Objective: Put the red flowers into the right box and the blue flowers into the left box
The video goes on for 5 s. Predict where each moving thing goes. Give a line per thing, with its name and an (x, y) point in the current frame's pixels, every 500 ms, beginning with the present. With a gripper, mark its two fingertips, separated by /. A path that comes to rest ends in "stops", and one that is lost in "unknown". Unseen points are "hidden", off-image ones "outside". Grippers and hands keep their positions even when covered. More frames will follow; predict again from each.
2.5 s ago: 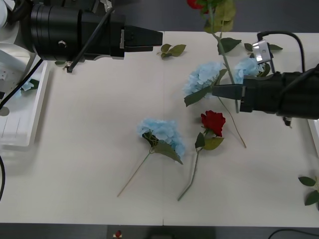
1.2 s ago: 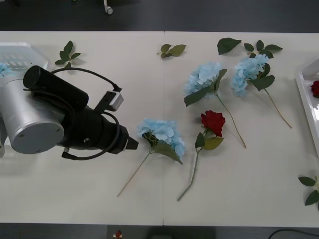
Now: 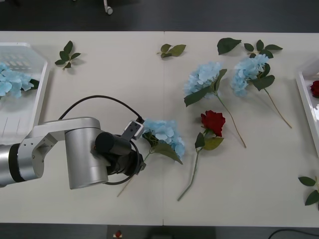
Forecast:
blue hydrangea: (158, 145) (158, 145) (158, 145) (157, 144) (153, 138) (140, 113) (98, 72) (44, 40) (1, 42) (3, 65) (11, 82)
blue hydrangea: (255, 80) (255, 80) (255, 80) (255, 80) (255, 80) (255, 80) (254, 80) (253, 82) (249, 81) (246, 54) (224, 27)
robot's left gripper: (143, 165)/(119, 151) (157, 168)/(134, 154) (154, 169)/(132, 154) (147, 165)/(133, 156) (140, 159)/(140, 159) (128, 133)/(127, 133) (95, 99)/(95, 99) (23, 62)/(23, 62) outside outside (3, 103)/outside
robot's right gripper: outside (306, 97)/outside (283, 95)/(302, 85) (253, 92)/(270, 83) (258, 97)/(275, 89) (259, 96)/(277, 88) (253, 101)/(270, 92) (261, 98)/(264, 96) (256, 101)/(256, 101) (254, 82)/(254, 82) (218, 57)/(218, 57)

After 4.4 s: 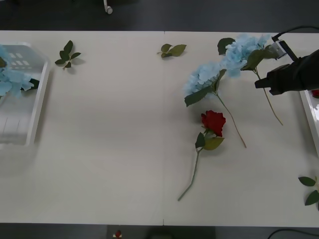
blue hydrangea: (1, 61) (10, 82) (15, 81) stops
blue hydrangea: (249, 61) (236, 29) (176, 19) (131, 11) (114, 6) (110, 6) (110, 6) (111, 5) (112, 2) (98, 1) (42, 2)
robot's left gripper: outside (1, 103)/outside (5, 94)/outside outside (14, 74)/(13, 62) (83, 93)/(89, 83) (123, 102)/(124, 95) (122, 94)/(122, 94) (119, 89)/(119, 89) (115, 87)/(115, 87) (36, 66)/(36, 66)
robot's right gripper: (256, 84)/(256, 84) (231, 58)/(231, 58) (168, 50)/(168, 50) (121, 43)/(121, 43) (100, 37)/(100, 37) (99, 38)/(100, 38) (99, 39)/(99, 39) (99, 38)/(99, 38) (96, 38)/(100, 38) (94, 38)/(103, 38) (107, 37)/(114, 36)

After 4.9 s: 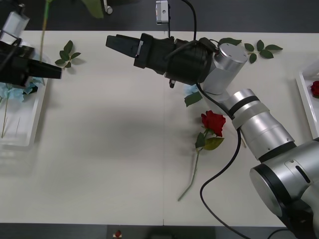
blue hydrangea: (52, 1) (1, 7) hidden hidden hidden hidden hidden hidden hidden hidden hidden
blue hydrangea: (208, 89) (208, 89) (208, 89) (208, 89) (208, 89) (208, 89) (209, 89) (209, 89) (212, 72) (216, 45) (221, 18)
robot's left gripper: (59, 73)/(59, 73) outside outside outside outside outside outside (41, 101)/(42, 78) (68, 101)/(69, 74) (68, 102)/(68, 75) (65, 104)/(65, 79)
robot's right gripper: (106, 37)/(114, 36) (113, 66)/(120, 59) (166, 82)/(176, 72) (215, 92)/(228, 77) (230, 96)/(247, 82) (219, 100)/(236, 87) (213, 100)/(227, 90) (217, 100)/(230, 91) (220, 99)/(220, 99) (227, 77)/(227, 77) (227, 33)/(227, 33)

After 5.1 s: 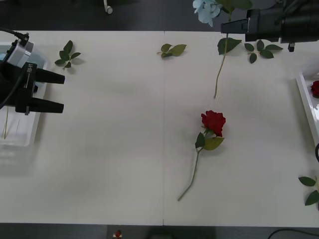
blue hydrangea: (222, 12) (178, 5) (137, 3) (126, 7) (127, 6) (127, 5) (130, 6) (116, 3) (56, 7) (8, 28) (2, 55)
robot's left gripper: (62, 106)/(64, 81) (59, 96)/(58, 84) (83, 87)/(84, 88) (103, 79)/(103, 79) (110, 83)/(110, 82) (110, 82)/(110, 82) (109, 84)/(109, 84) (89, 76)/(89, 76) (10, 72)/(10, 72) outside outside
robot's right gripper: (222, 28)/(222, 28) (175, 10)/(175, 11) (127, 7)/(127, 7) (116, 20)/(116, 20) (117, 16)/(117, 16) (117, 15)/(117, 15) (116, 10)/(120, 14) (110, 4)/(121, 17) (99, 6)/(115, 16) (94, 40)/(118, 63) (112, 80)/(141, 101)

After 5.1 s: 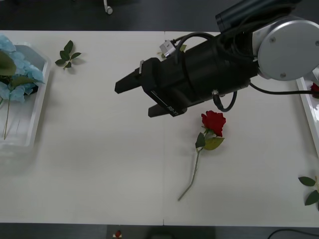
robot's left gripper: outside outside outside outside outside (30, 88)/(28, 65) (55, 101)/(59, 75) (58, 104)/(62, 76) stops
robot's right gripper: (117, 87)/(146, 110) (151, 113)/(177, 133) (176, 128)/(202, 141) (188, 135)/(213, 146) (192, 139)/(217, 148) (187, 140)/(213, 148) (184, 145)/(209, 150) (189, 147)/(206, 151) (189, 146)/(206, 149) (196, 151)/(206, 153) (198, 149)/(198, 149)

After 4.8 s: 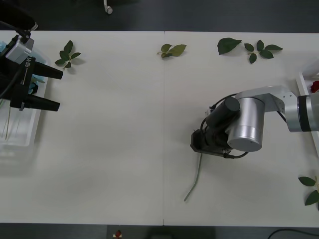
red rose: (209, 140) (202, 138) (204, 129) (206, 119) (207, 118) (207, 118) (206, 118) (206, 118) (203, 116) (202, 111) (219, 104)
robot's right gripper: (200, 149)/(201, 149) (194, 147)/(195, 147) (200, 120)/(200, 119) (199, 117)/(217, 111) (197, 124)/(221, 118) (190, 121)/(214, 116) (187, 126)/(210, 120) (190, 127)/(211, 121) (202, 123)/(203, 123) (198, 120)/(198, 120) (239, 109)/(240, 109)

